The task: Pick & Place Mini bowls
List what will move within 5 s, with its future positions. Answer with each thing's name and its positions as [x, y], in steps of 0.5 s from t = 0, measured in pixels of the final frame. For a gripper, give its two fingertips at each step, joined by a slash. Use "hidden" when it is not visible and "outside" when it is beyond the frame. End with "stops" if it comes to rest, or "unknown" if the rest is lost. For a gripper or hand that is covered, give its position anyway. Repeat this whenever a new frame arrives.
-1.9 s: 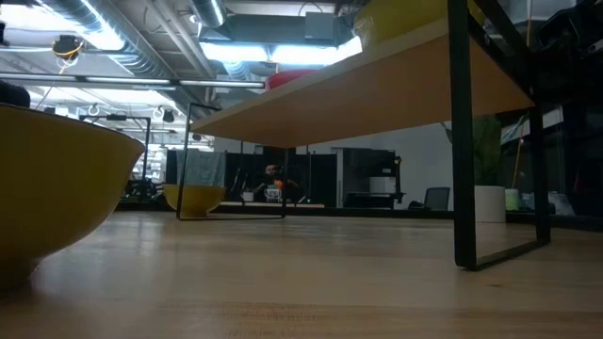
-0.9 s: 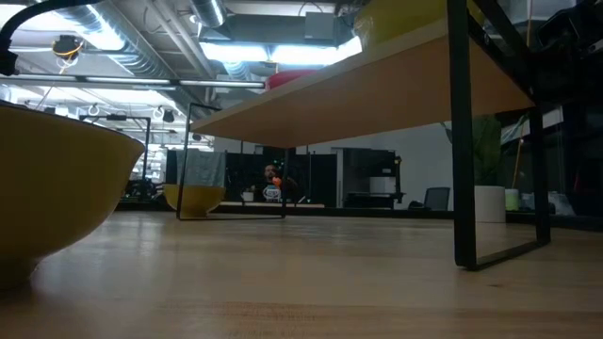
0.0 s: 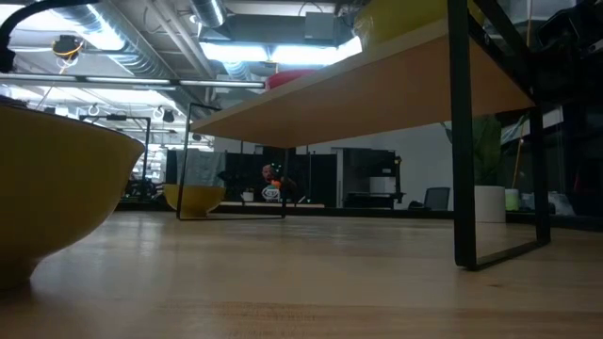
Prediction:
red mini bowl: hidden hidden [61, 46] [141, 31] [212, 21] [245, 32] [277, 43] [297, 51] [299, 54] [301, 58] [302, 66]
black robot gripper: outside outside outside outside [187, 20]/[195, 10] [224, 34]/[230, 24] [260, 49]/[265, 39] [282, 59]/[287, 50] [282, 62]/[287, 54] [282, 66]/[287, 57] [278, 68]/[289, 60]

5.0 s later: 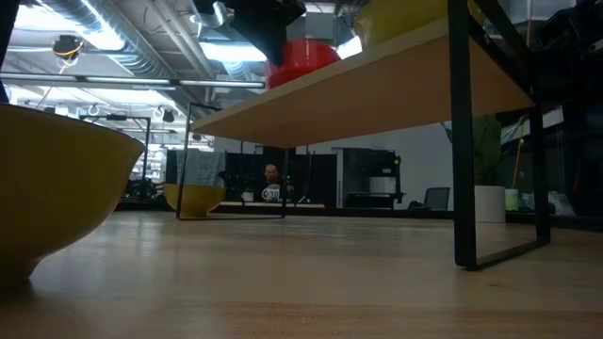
red mini bowl: [302, 66] [298, 82] stops
black robot gripper: [278, 68]/[289, 60] [275, 68]/[288, 65] [263, 64]/[272, 60] [251, 59]/[255, 56] [214, 57]/[220, 53] [187, 55]/[193, 51] [177, 41]/[184, 40] [137, 15]/[144, 15] outside outside [0, 49]/[9, 59]

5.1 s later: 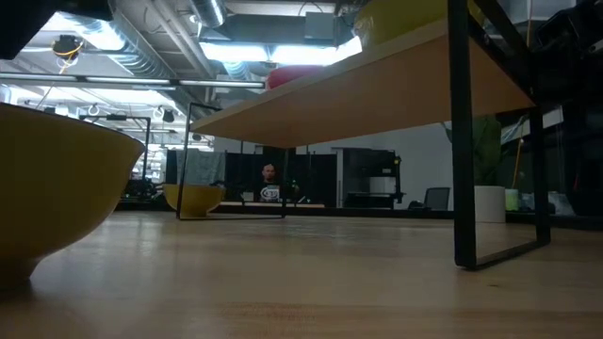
yellow bowl: [40, 186] [40, 186] [40, 186] [40, 186] [40, 186] [40, 186] [25, 183] [20, 180] [119, 90] [219, 2] hidden
black robot gripper: [0, 49]/[9, 59] [45, 96]/[77, 134] [38, 130]/[73, 156] [17, 166]/[50, 183] [11, 175]/[43, 190] [10, 177]/[32, 189] [3, 173]/[16, 180] [1, 154]/[12, 160] outside outside outside

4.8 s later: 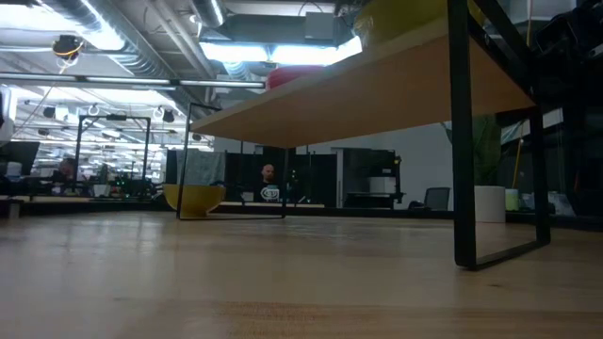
black robot gripper: outside outside outside outside [274, 20]/[294, 20] [277, 32]/[296, 32] outside outside outside [267, 24]/[275, 19] [274, 40]/[280, 35]

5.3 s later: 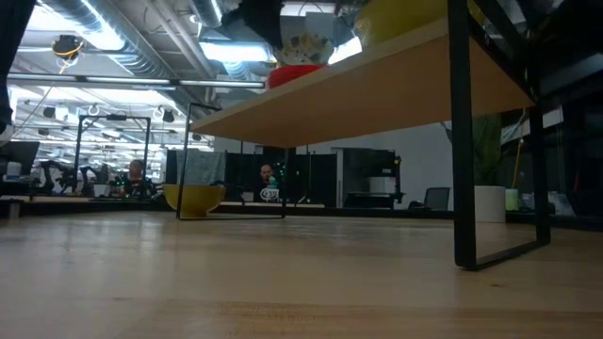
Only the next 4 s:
speckled mini bowl: [302, 47] [312, 58] [316, 52] [322, 43] [328, 34] [333, 24] [335, 23] [338, 24] [344, 27]
black robot gripper: [278, 50]/[284, 44] [288, 59]/[293, 53] [292, 53]/[297, 47] [298, 42]/[303, 36] [305, 29]/[310, 24] [311, 21]/[315, 16] [312, 20]/[317, 14] [315, 20]/[320, 14] [321, 17]/[328, 11]

